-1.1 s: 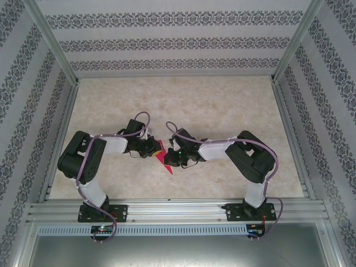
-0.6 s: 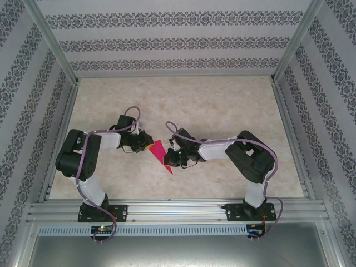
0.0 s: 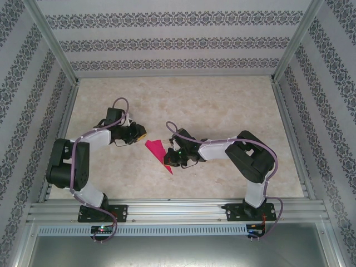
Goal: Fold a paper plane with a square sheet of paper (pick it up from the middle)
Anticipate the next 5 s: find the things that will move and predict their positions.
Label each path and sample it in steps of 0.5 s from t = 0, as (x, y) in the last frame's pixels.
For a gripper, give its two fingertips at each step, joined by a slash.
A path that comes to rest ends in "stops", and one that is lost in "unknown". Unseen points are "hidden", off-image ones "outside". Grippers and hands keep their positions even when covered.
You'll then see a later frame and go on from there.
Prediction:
robot's left gripper: (145, 135)/(147, 133) (162, 147)/(165, 146) (163, 150)/(164, 148) (162, 150)/(164, 148) (162, 149)/(164, 148) (152, 138)/(163, 134) (148, 152)/(161, 149) (146, 154)/(154, 152) (144, 157)/(151, 155) stops
robot's right gripper: (165, 164)/(165, 164) (164, 164)/(164, 164) (164, 164)/(165, 164) (166, 170)/(166, 170) (173, 178)/(173, 178) (182, 158)/(186, 159) (176, 154)/(181, 155) (165, 155)/(170, 156) (161, 154)/(167, 155) (160, 156)/(166, 157) (158, 159)/(165, 159)

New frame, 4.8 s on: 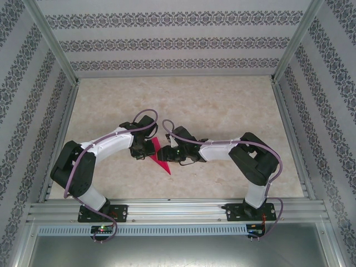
red folded paper plane: (158, 155) (158, 155) (165, 150) (173, 144) (177, 142) stops
robot's left gripper: (144, 156)/(151, 155) (144, 157)/(150, 155) (144, 156)/(150, 155) (142, 146)/(148, 144) (141, 146)/(147, 144) (141, 146)/(147, 144) (141, 146)/(147, 144) (140, 146)/(146, 144) (121, 141)/(134, 138) (87, 139)/(106, 131) (94, 132)/(113, 128)
robot's right gripper: (158, 157)/(165, 158) (159, 159)/(163, 159) (160, 160)/(162, 160) (173, 144)/(173, 144) (181, 144)/(182, 144) (181, 146)/(185, 146) (181, 149)/(185, 149) (178, 146)/(186, 147) (210, 120)/(229, 123) (237, 129)/(255, 132) (231, 128)/(249, 128)

